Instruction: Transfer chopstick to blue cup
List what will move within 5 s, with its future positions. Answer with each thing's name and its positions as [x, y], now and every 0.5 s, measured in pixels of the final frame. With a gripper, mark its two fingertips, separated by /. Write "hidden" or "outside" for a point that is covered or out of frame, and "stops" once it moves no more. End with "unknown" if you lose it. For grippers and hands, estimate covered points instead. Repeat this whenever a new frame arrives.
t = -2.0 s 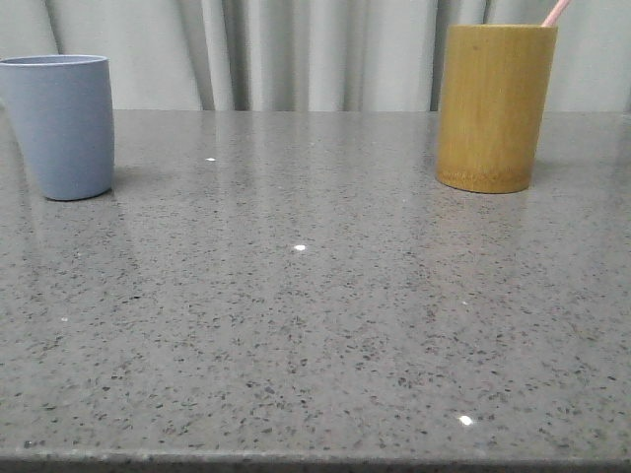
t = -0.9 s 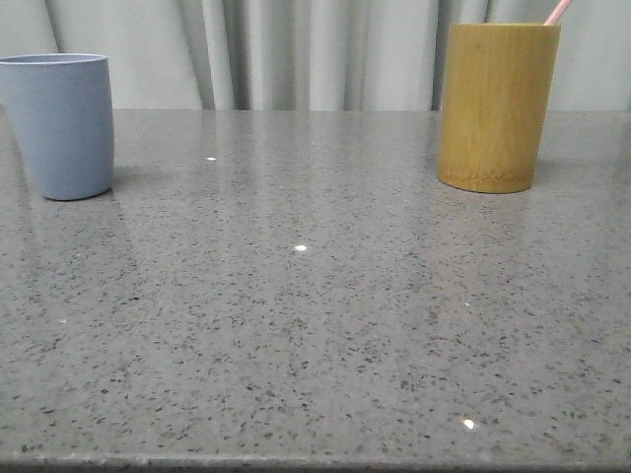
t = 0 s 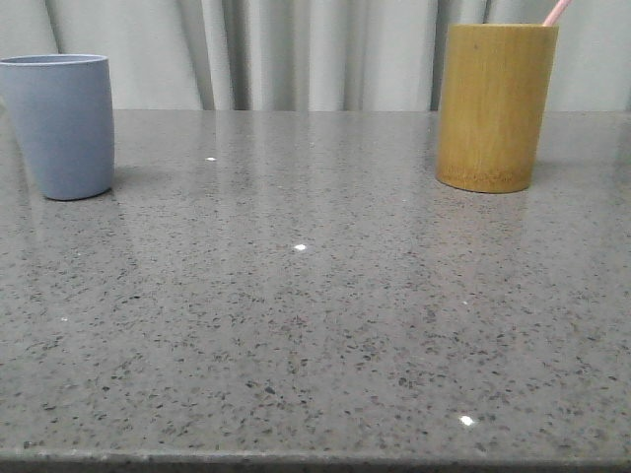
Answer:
blue cup: [61, 127] [61, 127] [61, 127] [61, 127] [59, 123] [107, 105] [236, 75] [271, 108] [273, 124] [277, 127] [278, 127]
black robot gripper: outside outside outside [0, 22]/[33, 17] [0, 81]/[37, 76] [51, 72]/[67, 69] [180, 40]/[195, 38] [219, 76]/[236, 74] [224, 94]/[245, 90] [203, 59]/[265, 55] outside

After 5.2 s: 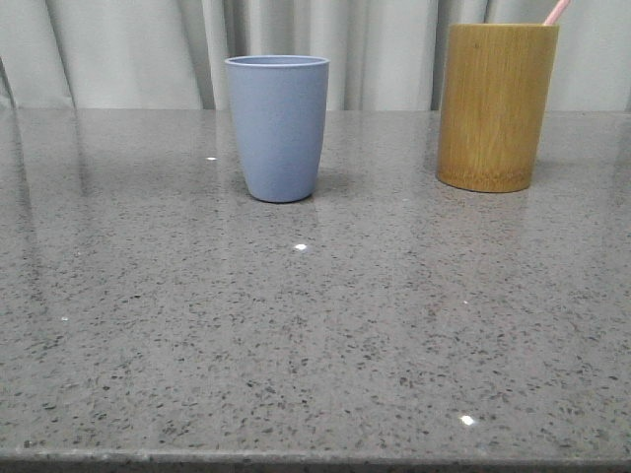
pink chopstick: [517, 75] [517, 75] [517, 75] [517, 75] [517, 75] [517, 75] [517, 75] [517, 75] [517, 75] [515, 67] [499, 24]

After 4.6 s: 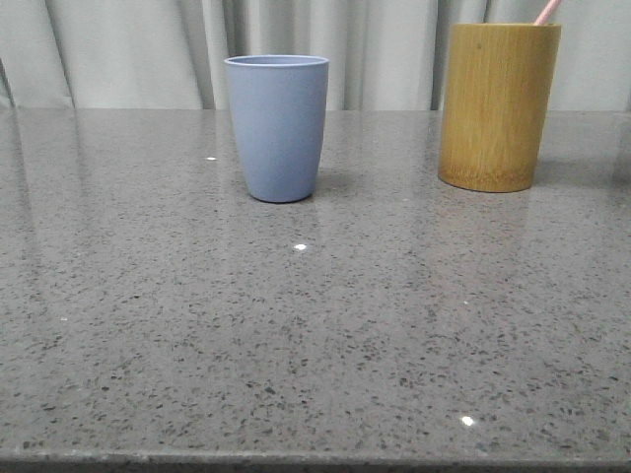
pink chopstick: [514, 63] [496, 16] hidden [290, 16] [300, 72] [289, 81] [284, 85] stops

